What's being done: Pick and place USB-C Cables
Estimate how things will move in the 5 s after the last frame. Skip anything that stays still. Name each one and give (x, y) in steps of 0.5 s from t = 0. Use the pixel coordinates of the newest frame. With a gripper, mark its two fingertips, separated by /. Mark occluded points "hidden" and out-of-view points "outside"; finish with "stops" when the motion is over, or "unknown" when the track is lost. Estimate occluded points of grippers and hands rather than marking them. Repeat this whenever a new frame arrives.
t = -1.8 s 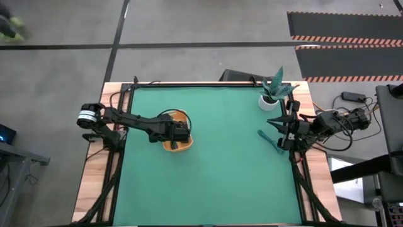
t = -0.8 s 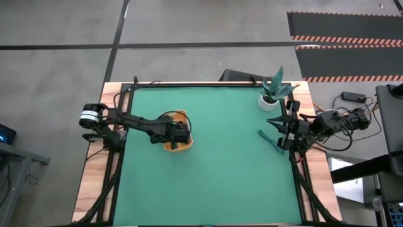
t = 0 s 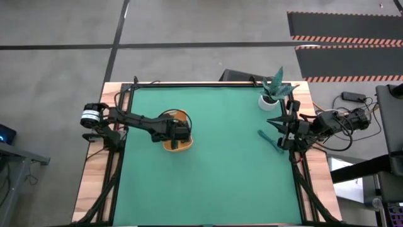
robot's left gripper: (174, 128)/(174, 128) (175, 127)/(175, 127) (175, 128)/(176, 128) (175, 128)/(176, 128) (175, 128)/(176, 128) (174, 128)/(177, 127) (175, 118)/(179, 119) (190, 131)/(192, 136) (191, 149)/(190, 154) (176, 138)/(177, 143) (174, 136)/(175, 141)
robot's right gripper: (261, 125)/(261, 125) (260, 125)/(260, 125) (261, 125)/(261, 125) (260, 125)/(260, 125) (260, 125)/(260, 125) (260, 125)/(260, 125) (261, 123)/(261, 123) (257, 123)/(257, 123) (244, 136)/(244, 136) (257, 139)/(257, 139) (266, 136)/(266, 136)

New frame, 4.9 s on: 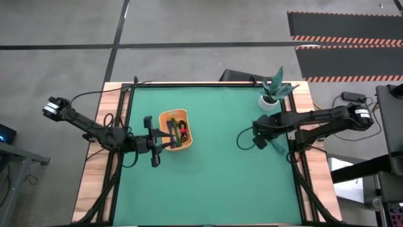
teal bundled cable: (271, 141) (271, 141) (271, 141) (271, 141) (269, 141) (266, 140) (263, 139) (241, 135) (219, 137) (202, 136) (188, 134)
robot's left gripper: (174, 136)/(175, 141) (174, 136)/(175, 141) (174, 136)/(175, 141) (174, 136)/(175, 141) (174, 135)/(175, 140) (174, 135)/(175, 140) (174, 136)/(175, 140) (174, 136)/(175, 141) (174, 132)/(175, 136) (170, 123)/(172, 127) (164, 117)/(166, 121)
robot's right gripper: (265, 136)/(265, 136) (267, 138)/(267, 138) (267, 140)/(269, 137) (264, 140)/(268, 136) (265, 141)/(267, 138) (265, 139)/(266, 138) (259, 136)/(260, 135) (237, 131)/(238, 131) (215, 133)/(215, 132) (199, 132)/(200, 131) (186, 129)/(186, 129)

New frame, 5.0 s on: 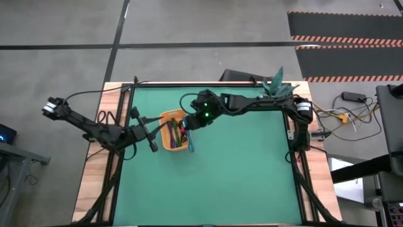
teal bundled cable: (188, 134) (185, 126) (174, 126) (169, 124) (172, 125) (174, 126) (176, 126) (177, 126) (177, 128) stops
robot's right gripper: (186, 129)/(186, 129) (184, 120)/(184, 120) (172, 120)/(172, 121) (164, 119)/(164, 119) (169, 119)/(170, 119) (173, 119)/(173, 119) (173, 119)/(174, 119) (174, 121)/(175, 121) (174, 122)/(175, 122) stops

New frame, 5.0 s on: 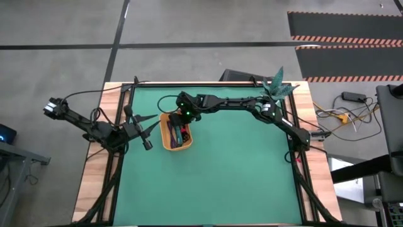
robot's left gripper: (157, 115)/(160, 119) (157, 115)/(160, 119) (157, 115)/(160, 119) (158, 116)/(160, 120) (160, 117)/(162, 122) (167, 132)/(168, 136) (160, 139)/(160, 144) (157, 138)/(157, 142) stops
robot's right gripper: (175, 124)/(176, 124) (175, 124)/(176, 124) (174, 125)/(176, 124) (170, 133)/(171, 131) (182, 142)/(182, 140) (217, 139)/(217, 138) (244, 132)/(244, 131) (258, 130)/(258, 129) (259, 137)/(259, 136) (261, 146)/(260, 145) (257, 149)/(256, 148)

